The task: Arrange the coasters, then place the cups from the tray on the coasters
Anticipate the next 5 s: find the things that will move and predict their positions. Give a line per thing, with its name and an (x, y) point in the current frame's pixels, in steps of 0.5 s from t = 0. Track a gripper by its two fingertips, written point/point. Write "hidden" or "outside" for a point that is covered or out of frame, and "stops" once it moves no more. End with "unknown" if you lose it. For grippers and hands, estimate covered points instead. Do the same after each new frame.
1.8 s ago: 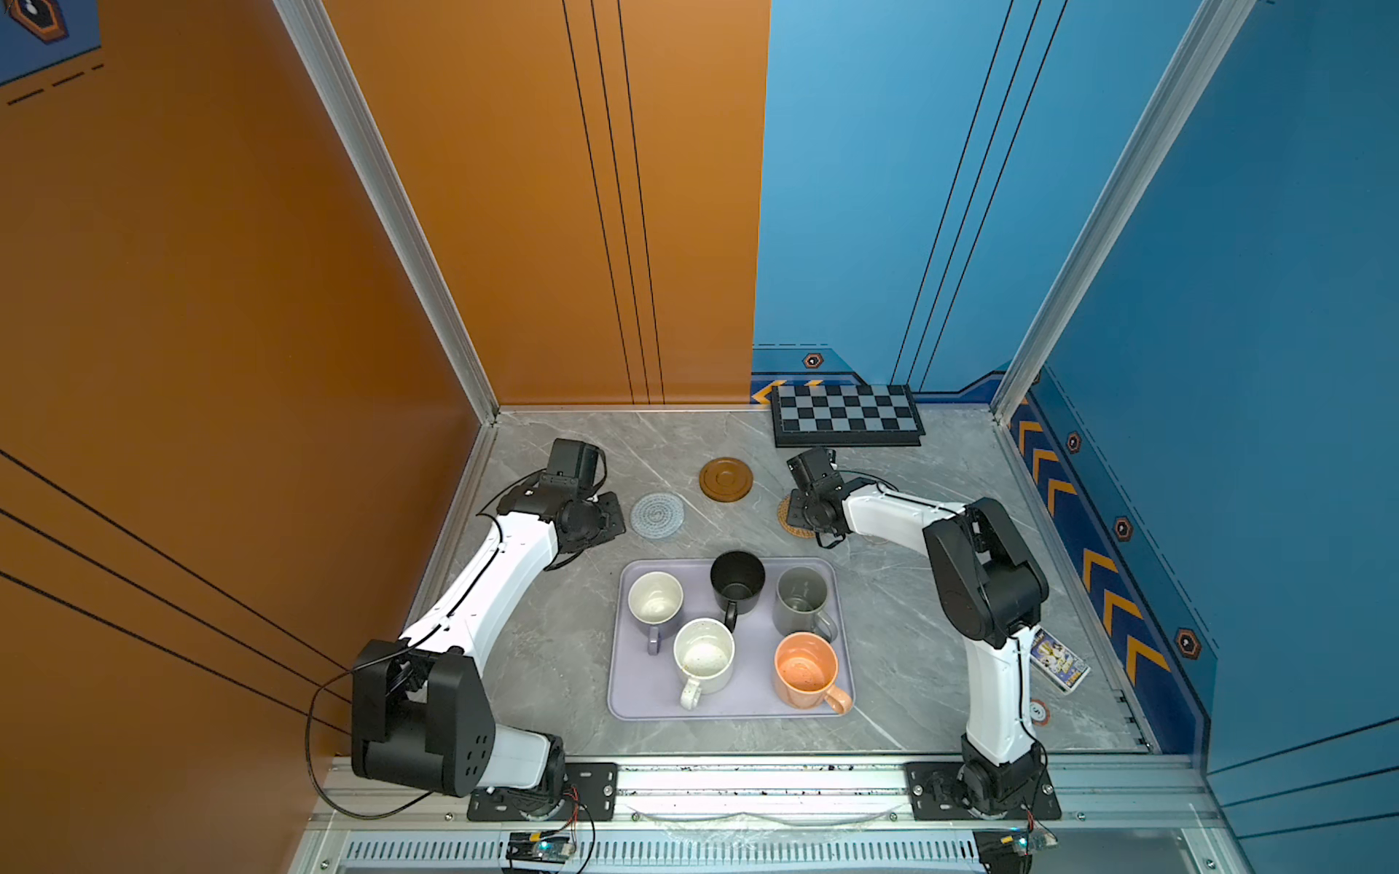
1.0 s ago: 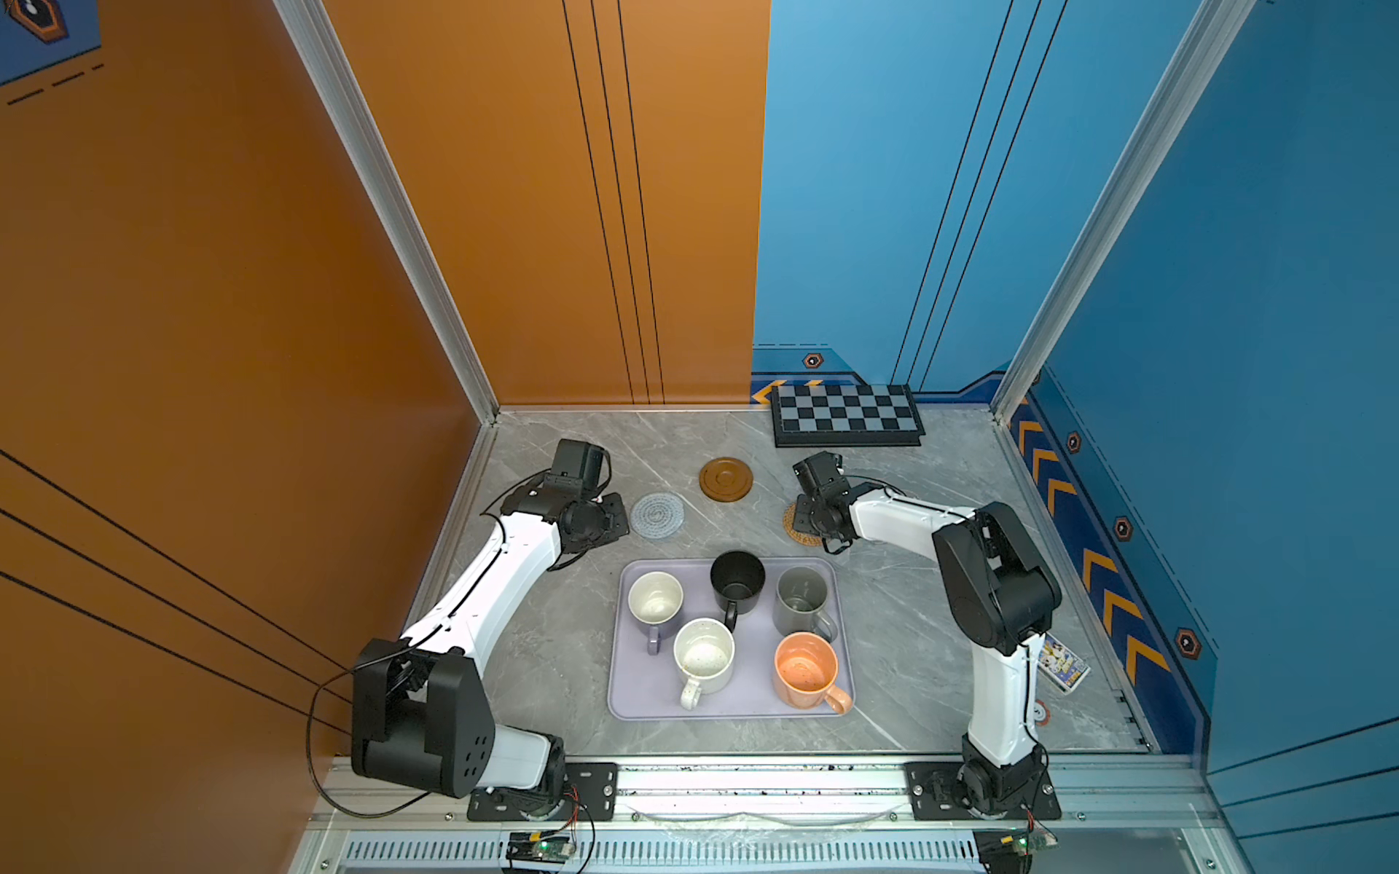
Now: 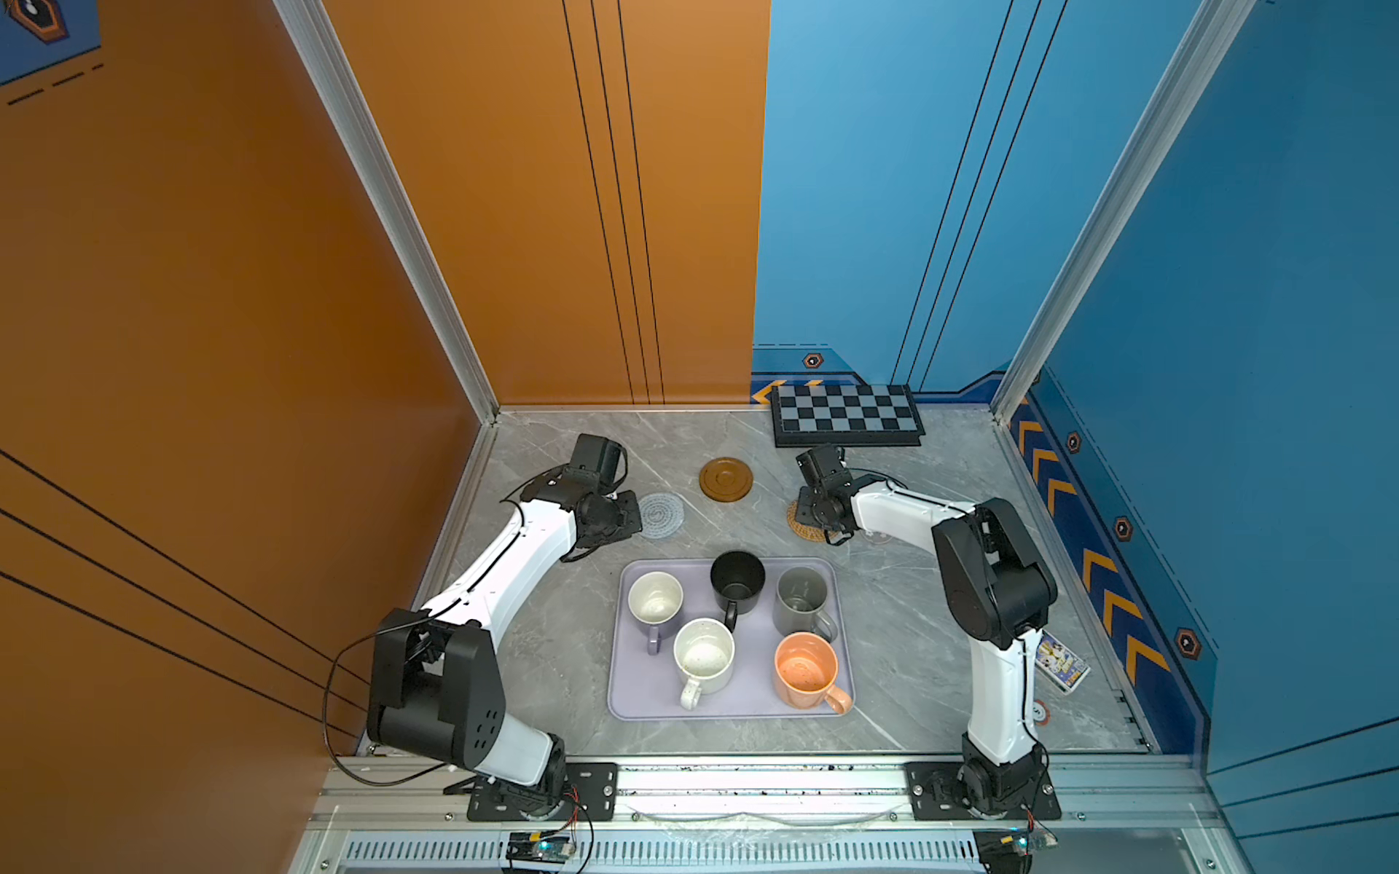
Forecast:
brown wooden coaster: (726, 479) (726, 479) (726, 479) (726, 479) (726, 479) (726, 479) (726, 480) (725, 489) (726, 503) (730, 516) (734, 521)
robot's left gripper: (623, 527)/(629, 526) (648, 514)/(658, 512) (667, 487)/(682, 485) (707, 469)/(720, 469) (728, 478)/(736, 478) (728, 480)/(736, 479) (725, 480)/(733, 480) (722, 489)/(729, 488) (723, 507)/(729, 506) (731, 524)/(737, 523) (742, 519)/(748, 518)
robot's right gripper: (812, 510)/(821, 512) (825, 471)/(850, 477) (874, 494)/(912, 501) (921, 507)/(968, 518) (932, 510)/(980, 522) (925, 513)/(972, 524) (924, 515)/(971, 526) (925, 518)/(971, 531) (925, 520)/(970, 535) (929, 523)/(974, 539) (930, 529)/(976, 545)

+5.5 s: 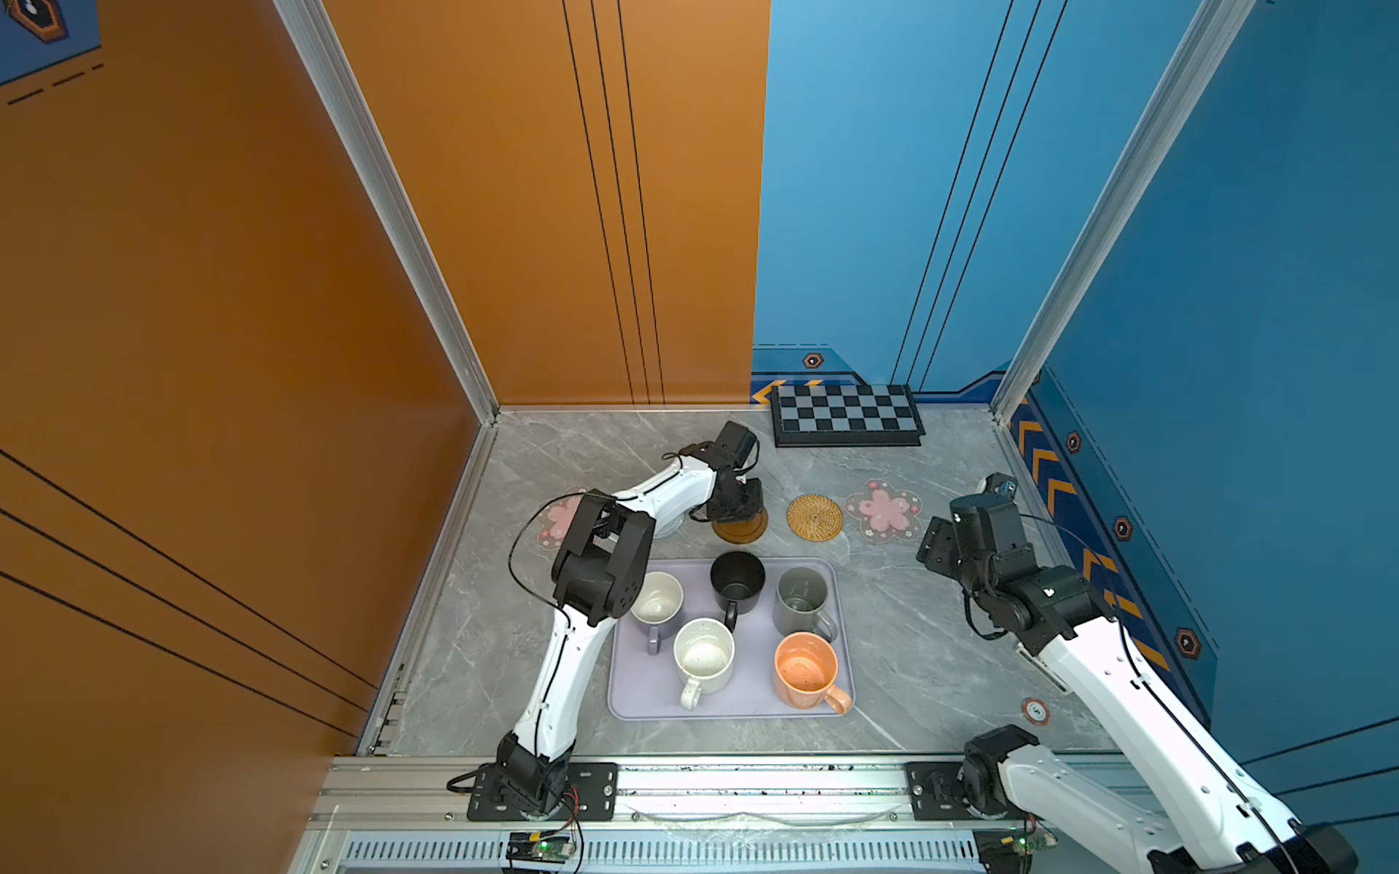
robot's left gripper: (750, 516)/(755, 515) (739, 513)/(746, 512) (743, 514)/(750, 513) (741, 507)/(747, 506) (741, 508)/(747, 507) (742, 514)/(748, 513) (743, 520)/(748, 519) (739, 513)/(751, 512) (716, 485)/(733, 484) (642, 508)/(665, 503) (604, 524)/(626, 517)
robot's right gripper: (930, 531)/(975, 547) (929, 537)/(975, 553) (927, 539)/(973, 555) (920, 543)/(965, 558) (921, 545)/(965, 561) (924, 546)/(968, 562) (924, 546)/(968, 563) (922, 546)/(967, 563) (912, 549)/(956, 564) (884, 558)/(930, 567) (857, 576)/(902, 578)

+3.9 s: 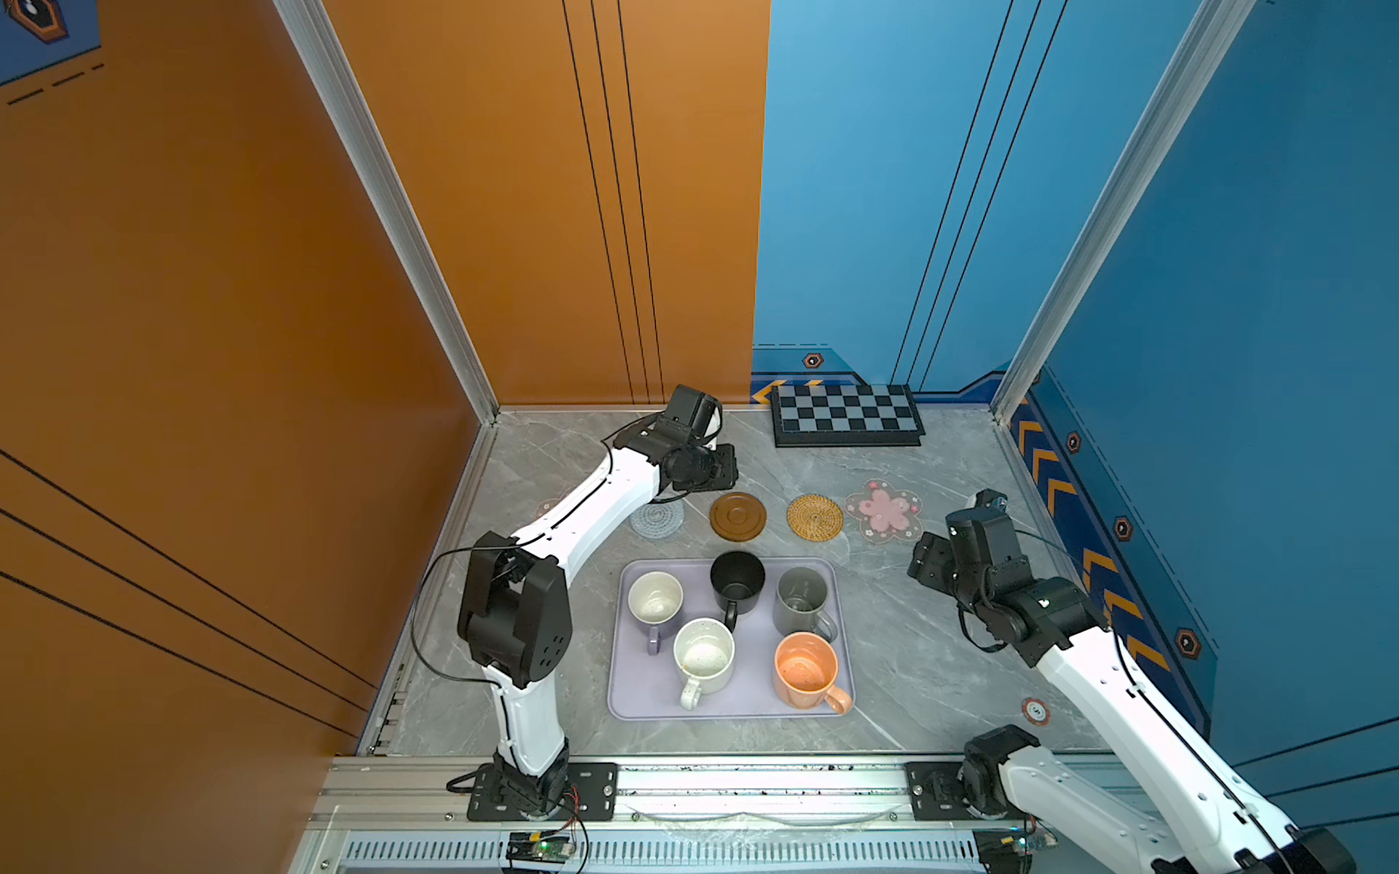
robot's left gripper: (723, 477)/(738, 476) (663, 509)/(686, 507) (605, 517)/(628, 510) (601, 557)/(623, 550) (600, 565)/(622, 558) (597, 576)/(619, 568) stops
robot's right gripper: (916, 548)/(960, 564) (889, 555)/(935, 566) (863, 572)/(908, 575) (838, 604)/(882, 600) (825, 623)/(866, 612) (813, 627)/(852, 615) (802, 621)/(839, 608) (791, 618)/(822, 607) (800, 615)/(817, 609) (810, 615)/(816, 613) (819, 618)/(826, 616)

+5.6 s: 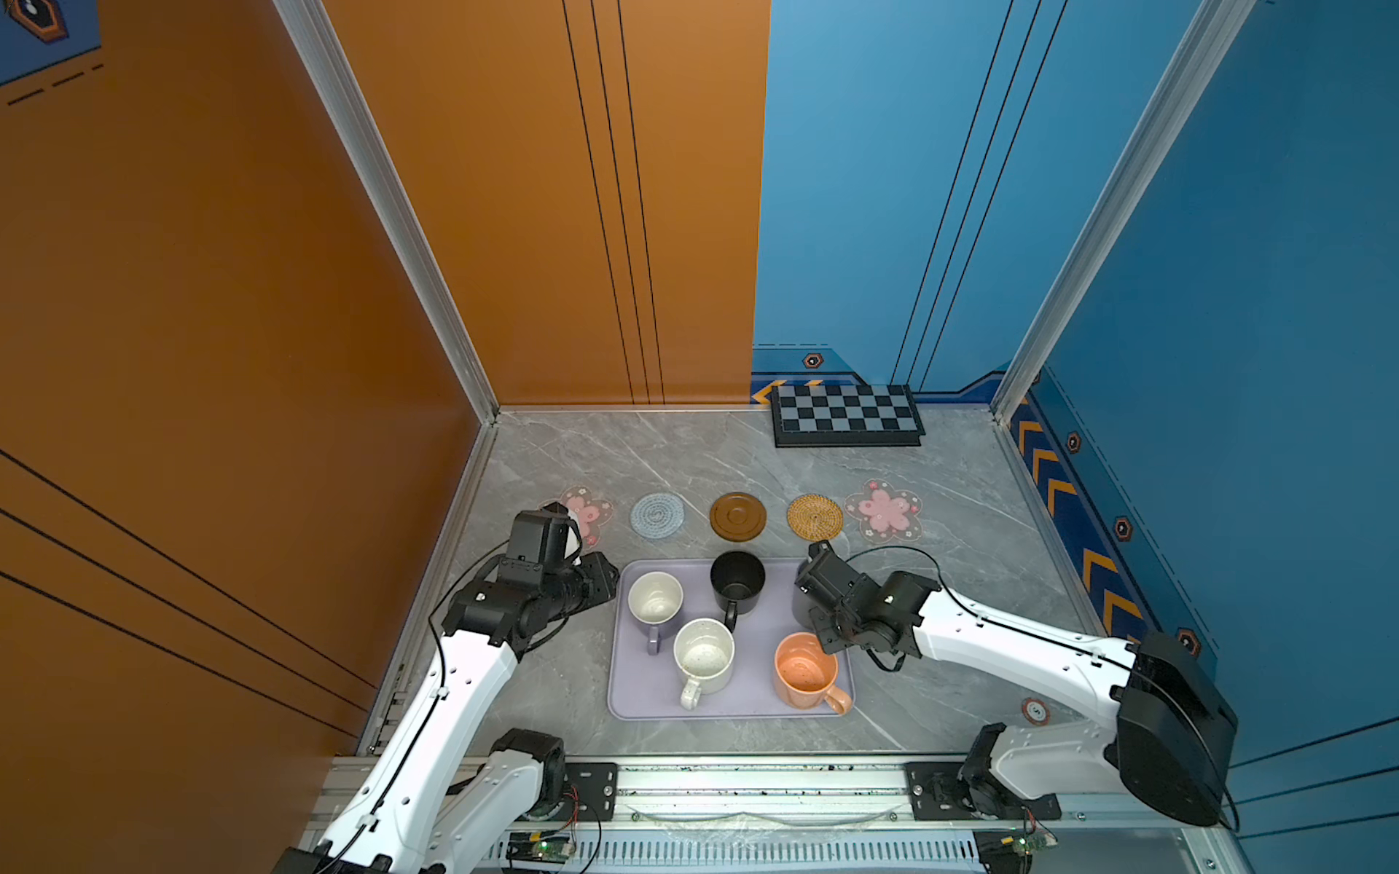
grey mug: (818, 594) (818, 594) (818, 594) (834, 582) (877, 552) (907, 530) (906, 519) (906, 508) (904, 499) stops
robot's left gripper: (597, 583)/(618, 574) (597, 583)/(618, 574) (597, 583)/(619, 574) (599, 583)/(621, 575) (602, 557)/(623, 548) (604, 538)/(626, 531) (610, 527)/(632, 519) (615, 512)/(636, 505) (620, 505)/(641, 498) stops
robot's right gripper: (830, 619)/(836, 617) (824, 620)/(841, 614) (828, 617)/(834, 615) (838, 608)/(845, 606) (879, 577)/(886, 576) (911, 557)/(919, 556) (909, 547)/(916, 546) (905, 523)/(911, 523) (903, 515)/(909, 515) stops

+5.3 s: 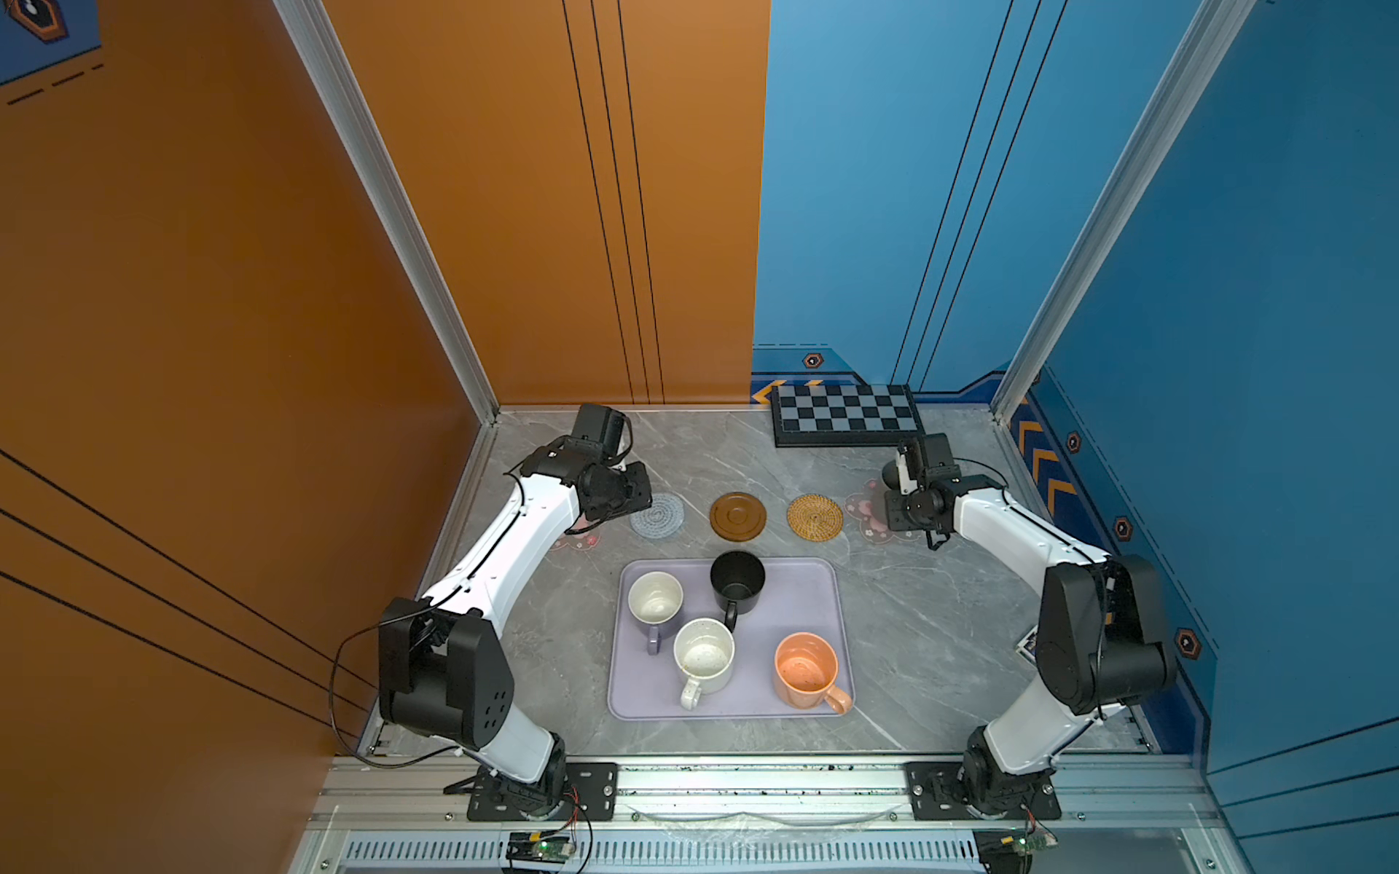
robot's left gripper: (631, 503)/(651, 497) (635, 500)/(655, 494) (637, 499)/(658, 494) (634, 505)/(655, 499) (620, 521)/(642, 516) (605, 582)/(629, 577) (610, 621)/(634, 617) (620, 641)/(644, 639) (615, 649)/(640, 647) (625, 646)/(650, 645) (633, 641)/(657, 641)
robot's right gripper: (901, 512)/(907, 511) (899, 513)/(904, 513) (897, 513)/(909, 512) (902, 504)/(924, 503) (919, 507)/(948, 508) (932, 533)/(965, 535) (920, 571)/(953, 577) (897, 583)/(930, 586) (878, 581)/(912, 584) stops

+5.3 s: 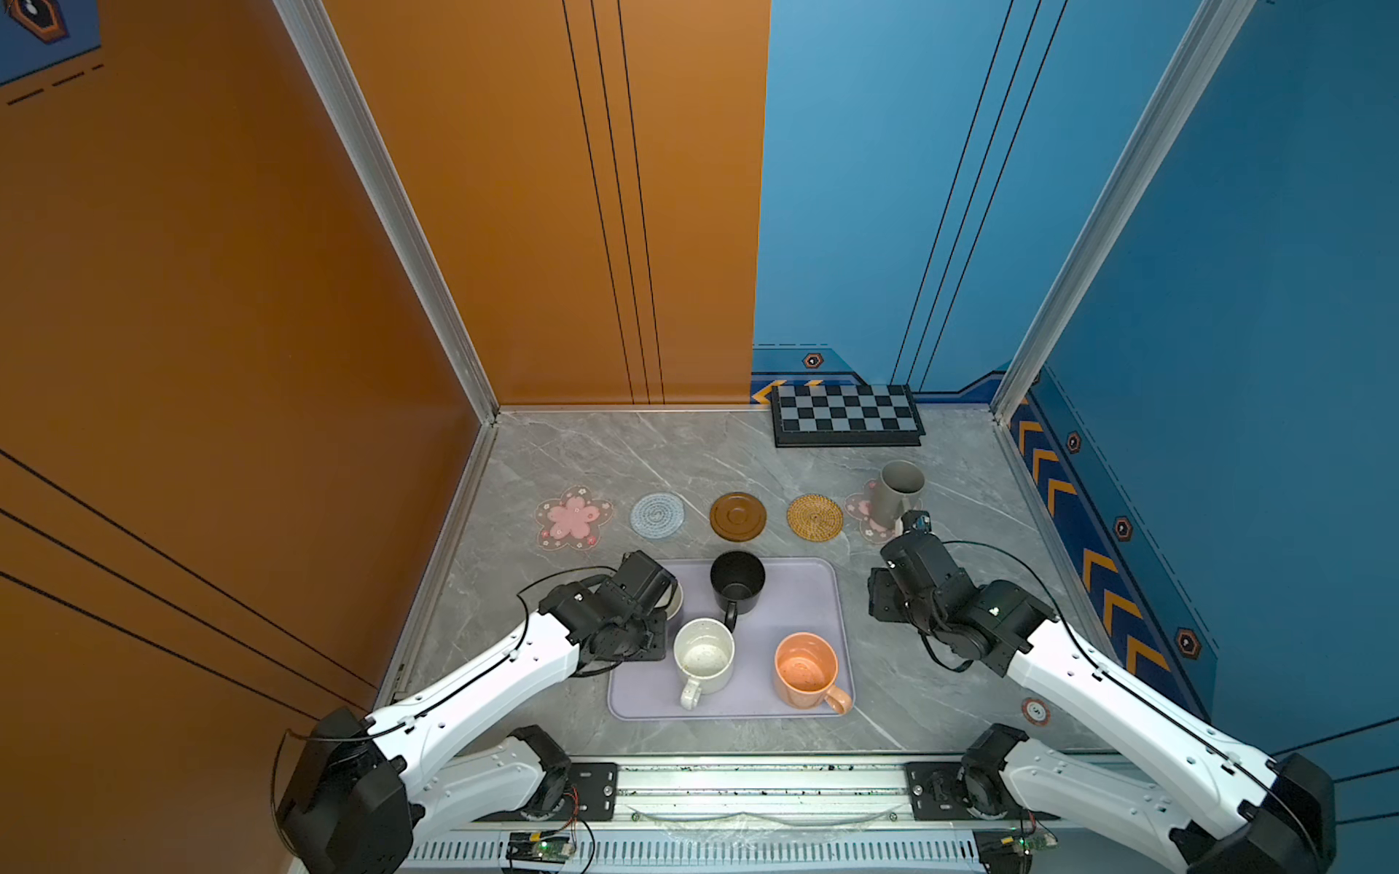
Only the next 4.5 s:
lavender mug with white interior: (656, 605) hidden hidden hidden hidden hidden (621, 559) (599, 528) (587, 507) (579, 496)
robot's left gripper: (636, 641)/(660, 641) (647, 644)/(670, 644) (651, 641)/(665, 641) (654, 640)/(663, 640) (651, 642)/(660, 642) (642, 624)/(650, 624) (618, 602)/(627, 602) (603, 567)/(612, 566) (590, 551)/(598, 550) (580, 533)/(588, 532)
robot's right gripper: (869, 583)/(905, 585) (869, 583)/(906, 585) (869, 583)/(906, 585) (869, 584)/(906, 585) (869, 585)/(906, 587) (875, 585)/(912, 587) (882, 583)/(920, 585) (881, 579)/(919, 581) (874, 560)/(911, 561) (863, 546)/(901, 547)

